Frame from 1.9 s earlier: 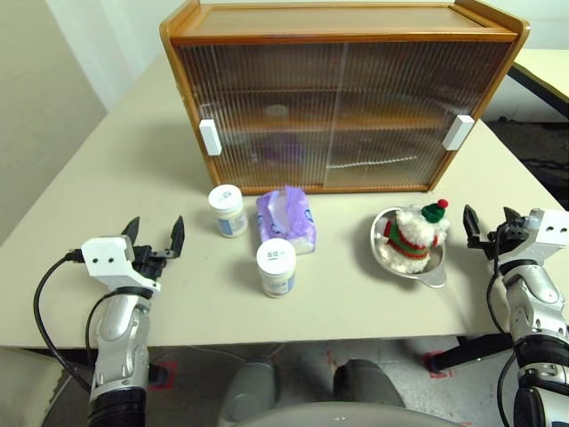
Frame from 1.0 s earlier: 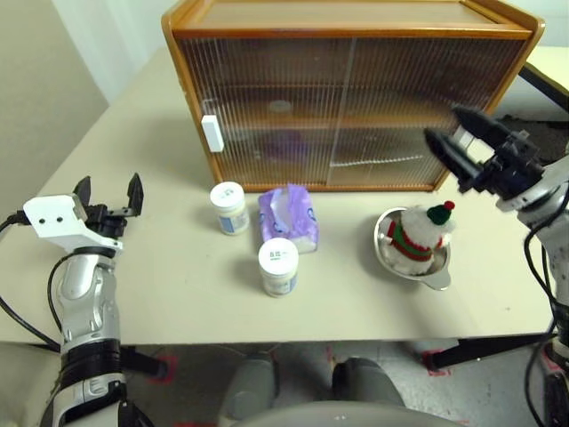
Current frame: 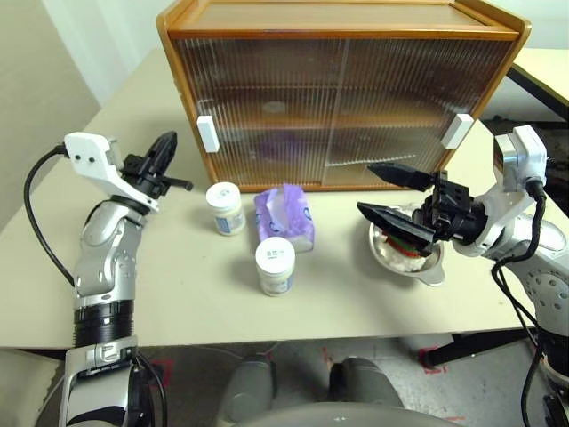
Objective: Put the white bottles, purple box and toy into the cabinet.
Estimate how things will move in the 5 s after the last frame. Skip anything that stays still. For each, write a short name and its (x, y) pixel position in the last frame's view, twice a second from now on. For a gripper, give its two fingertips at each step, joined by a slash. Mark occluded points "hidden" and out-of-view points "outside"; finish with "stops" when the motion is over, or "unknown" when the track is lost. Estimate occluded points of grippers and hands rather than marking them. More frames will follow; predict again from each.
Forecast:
ribbed glass sliding door: (266, 111) (266, 111) (275, 111) (302, 110) (330, 108) (341, 106) (352, 104) (362, 105) (375, 106) stops
white bottle: (226, 209) (226, 209) (223, 210) (219, 211) (213, 213) (210, 214) (206, 216) (211, 214) (220, 210) stops
white bottle: (276, 266) (275, 266) (273, 266) (269, 266) (264, 266) (261, 267) (258, 268) (263, 266) (271, 264) stops
purple tissue pack: (284, 220) (284, 220) (280, 220) (277, 219) (271, 219) (268, 220) (265, 220) (269, 219) (278, 217) stops
left gripper: (172, 132)/(175, 133) (187, 125)/(191, 127) (204, 123)/(209, 125) (231, 123)/(235, 125) (258, 123)/(261, 125) (264, 120)/(268, 123) (271, 118)/(275, 121) (241, 133)/(255, 144) (202, 178)/(225, 198) (199, 202)/(224, 220) (199, 209)/(224, 228)
right gripper: (357, 204)/(367, 166) (357, 201)/(370, 164) (361, 196)/(374, 161) (364, 194)/(379, 158) (368, 189)/(385, 156) (370, 187)/(388, 153) (372, 184)/(391, 150) (366, 182)/(383, 148) (359, 182)/(373, 148) stops

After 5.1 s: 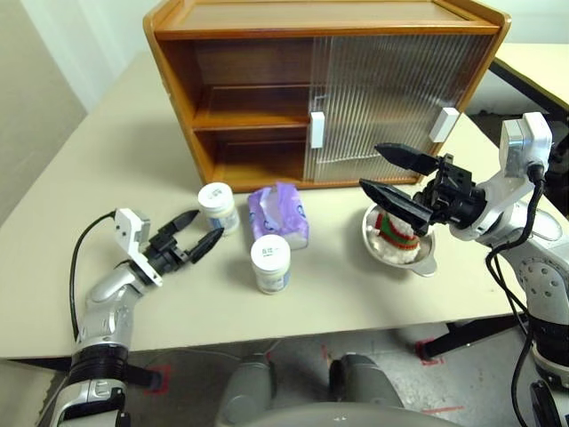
ribbed glass sliding door: (375, 105) (372, 104) (368, 103) (367, 103) (367, 103) (367, 103) (364, 102) stops
white bottle: (219, 210) (216, 210) (214, 211) (211, 207) (220, 171) (226, 169) (232, 160) (236, 153) stops
left gripper: (199, 210)/(224, 229) (204, 203)/(232, 220) (205, 204)/(232, 216) (203, 201)/(230, 211) (211, 167)/(239, 173) (216, 167)/(244, 170) (220, 158)/(247, 160) (223, 152)/(251, 153) (221, 153)/(250, 154) (216, 153)/(256, 153) (210, 155)/(248, 156)

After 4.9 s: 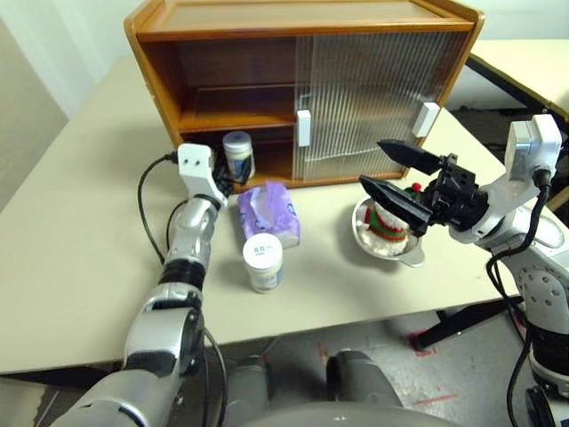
ribbed glass sliding door: (360, 101) (360, 102) (359, 102) (359, 102) (359, 102) (359, 102) (353, 102) (347, 101) (347, 101) (350, 101) (357, 102)
white bottle: (239, 156) (240, 155) (240, 155) (240, 155) (241, 155) (250, 153) (260, 152) (268, 150) (268, 150) (271, 150) (277, 150)
left gripper: (209, 155)/(251, 156) (214, 156)/(234, 156) (215, 157)/(219, 157) (219, 157)/(223, 157) (223, 157)/(227, 157) (232, 154)/(236, 154) (241, 151)/(245, 151) (248, 149)/(252, 149) (239, 148)/(244, 148) (230, 148)/(234, 148) (226, 163)/(235, 175)

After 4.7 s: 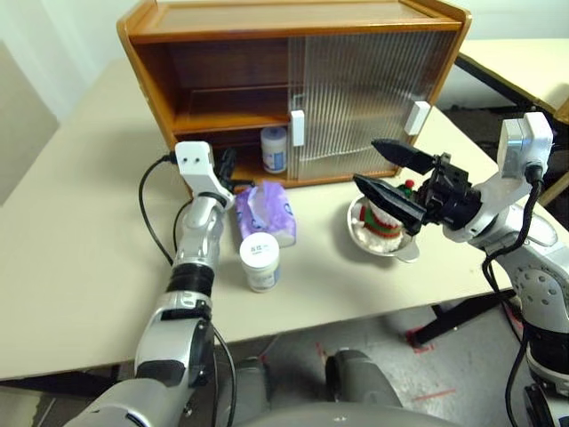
white bottle: (260, 262) (263, 262) (266, 262) (266, 262) (266, 262) (262, 262) (258, 261) (244, 233) (235, 177) (237, 166) (229, 165)
left gripper: (229, 149)/(234, 149) (224, 170)/(235, 188) (218, 191)/(236, 227) (235, 215)/(246, 257) (255, 235)/(260, 281) (267, 239)/(273, 286) (265, 244)/(270, 282) (246, 220)/(258, 254) (228, 170)/(255, 187) (227, 162)/(256, 171) (219, 162)/(247, 166)
right gripper: (353, 175)/(371, 141) (350, 174)/(367, 140) (348, 173)/(363, 139) (349, 172)/(363, 137) (351, 173)/(367, 137) (353, 174)/(371, 141) (353, 175)/(371, 141) (350, 171)/(367, 136) (342, 172)/(358, 137) (344, 175)/(361, 143) (345, 177)/(363, 144)

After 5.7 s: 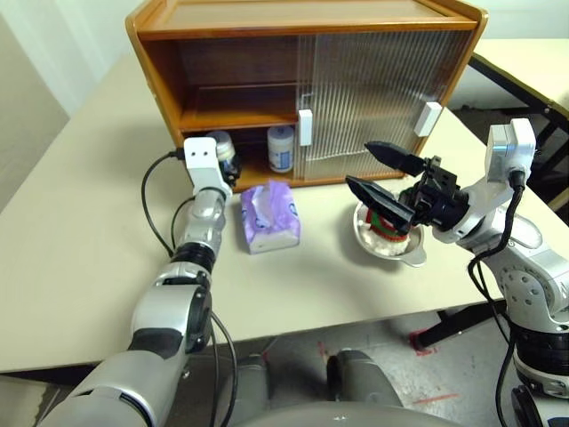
purple tissue pack: (271, 217) (270, 217) (269, 217) (269, 217) (269, 217) (269, 217) (269, 217) (269, 218) (268, 212) (257, 177) (244, 113)
left gripper: (211, 155)/(238, 156) (211, 152)/(244, 153) (210, 151)/(249, 152) (208, 153)/(246, 157) (208, 152)/(242, 161) (207, 151)/(238, 165) (234, 179)/(255, 199) (252, 192)/(265, 212) (252, 190)/(260, 202) (237, 162)/(241, 165) (215, 105)/(220, 108)

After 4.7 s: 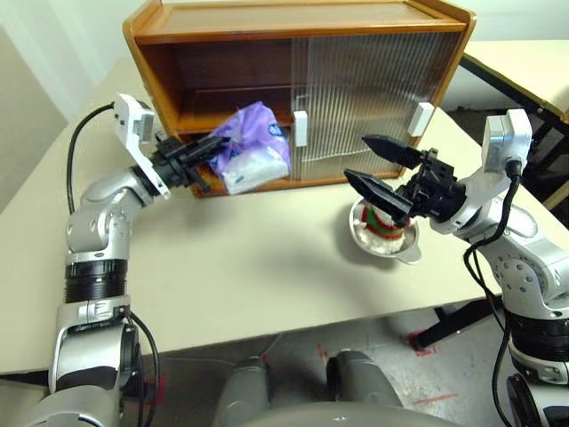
purple tissue pack: (249, 149) (240, 89) (239, 79) (235, 84) (230, 88) (237, 90) (234, 89) (236, 86) (234, 85) (235, 85) (229, 86)
left gripper: (224, 136)/(229, 140) (209, 84)/(215, 86) (206, 74)/(219, 74) (200, 69)/(226, 66) (194, 64)/(233, 59) (189, 66)/(236, 62) (244, 94)/(249, 96) (243, 103)/(248, 104) (267, 103)/(288, 111) (299, 104)/(340, 123) (333, 141)/(338, 141)
right gripper: (344, 171)/(362, 137) (340, 169)/(357, 136) (340, 169)/(358, 137) (342, 170)/(360, 138) (343, 171)/(362, 139) (343, 171)/(362, 139) (343, 171)/(362, 139) (343, 172)/(362, 139) (344, 172)/(363, 140) (346, 173)/(364, 141) (347, 181)/(365, 149)

